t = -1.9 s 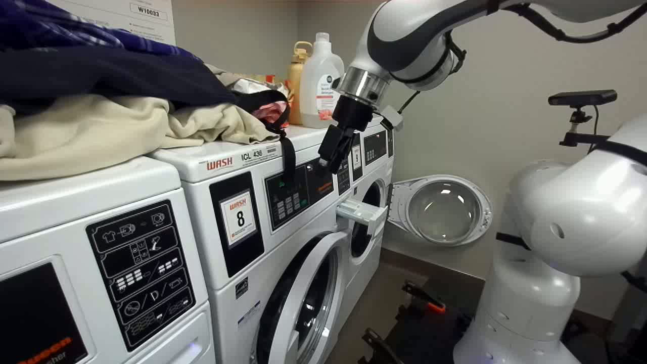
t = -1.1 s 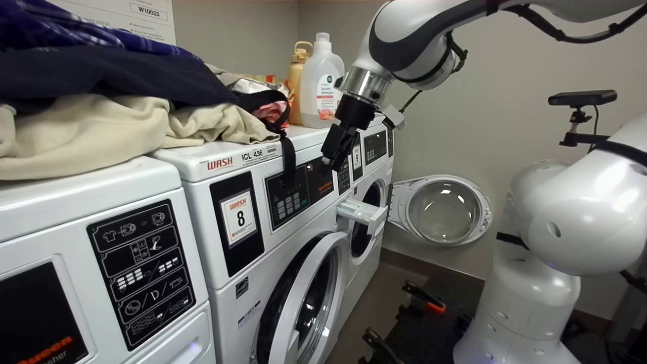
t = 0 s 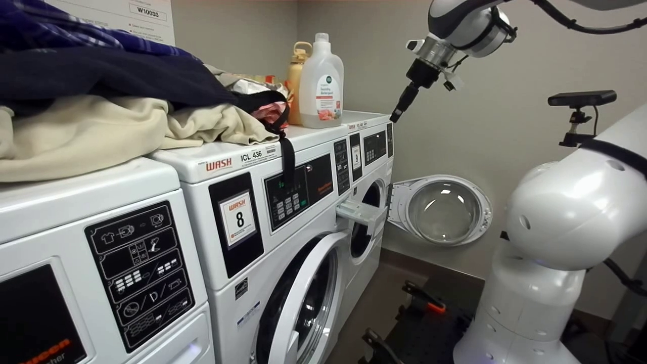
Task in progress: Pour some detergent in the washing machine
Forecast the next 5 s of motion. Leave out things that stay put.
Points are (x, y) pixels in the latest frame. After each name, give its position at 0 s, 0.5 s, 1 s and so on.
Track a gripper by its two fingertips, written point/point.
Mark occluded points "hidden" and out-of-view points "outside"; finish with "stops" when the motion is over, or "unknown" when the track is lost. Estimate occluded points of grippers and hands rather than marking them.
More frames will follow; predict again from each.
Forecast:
translucent white detergent bottle: (321, 87) (321, 87) (321, 87) (321, 87) (321, 86) (321, 86) (321, 86) (323, 86) (322, 85) (334, 70) (357, 88)
gripper: (394, 115)/(392, 121) (383, 91)/(379, 100) (367, 79)/(360, 87) (356, 77)/(348, 84) (348, 86)/(341, 93) (339, 74)/(332, 81) (334, 79)/(330, 82) (332, 82)/(330, 83) (331, 81)/(330, 82) (342, 70)/(340, 71) (371, 76)/(369, 76)

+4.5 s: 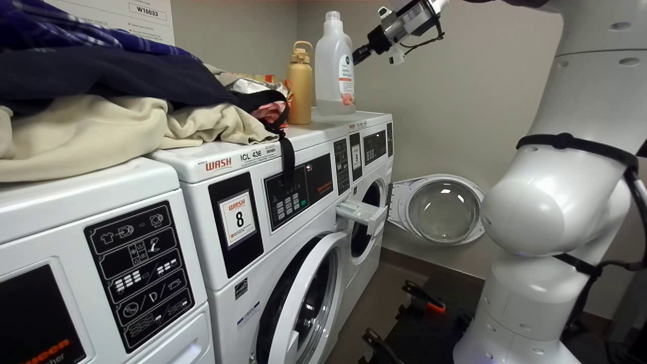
translucent white detergent bottle: (335, 69) (358, 89) (382, 109) (396, 136) (406, 161) (408, 179) (402, 188) (391, 187) (381, 186) stops
gripper: (343, 69)/(342, 70) (373, 77)/(371, 78) (395, 98)/(392, 100) (405, 126)/(403, 127) (414, 154)/(412, 155) (417, 178)/(414, 178) (416, 191)/(412, 189) (409, 196)/(405, 193) (390, 199)/(386, 195) (385, 205)/(382, 200) (391, 209)/(388, 204)

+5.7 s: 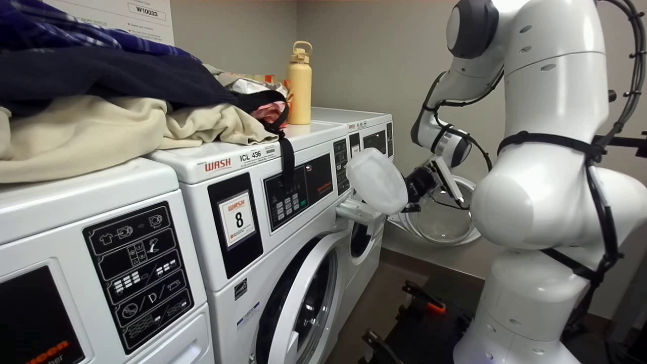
translucent white detergent bottle: (377, 181) (375, 178) (373, 175) (372, 177) (372, 176) (371, 175) (370, 175) (372, 170) (378, 161) (377, 125) (372, 100)
gripper: (390, 214)/(387, 207) (390, 212)/(386, 206) (387, 211)/(384, 204) (387, 214)/(384, 207) (386, 214)/(383, 207) (385, 213)/(382, 206) (385, 213)/(382, 206) (388, 199)/(384, 193) (393, 174)/(390, 170) (394, 131)/(390, 129) (391, 98)/(387, 97)

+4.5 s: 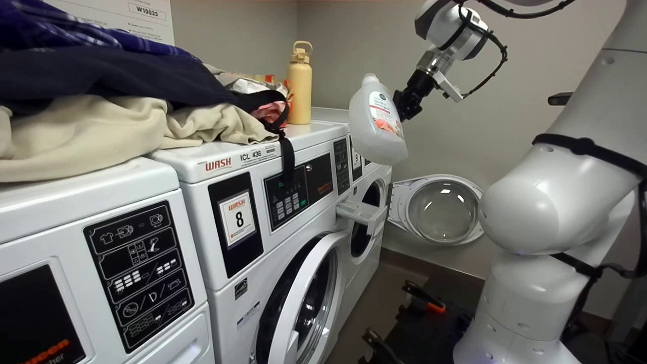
translucent white detergent bottle: (377, 122) (372, 98) (366, 80) (359, 71) (347, 72) (332, 77) (321, 82) (318, 85) stops
gripper: (394, 128)/(390, 126) (391, 96)/(387, 96) (388, 77)/(383, 77) (381, 65)/(376, 66) (371, 69)/(367, 70) (355, 73)/(350, 74) (344, 79)/(339, 79) (340, 82)/(335, 82) (347, 76)/(333, 78) (353, 77)/(334, 78) (354, 74)/(335, 74)

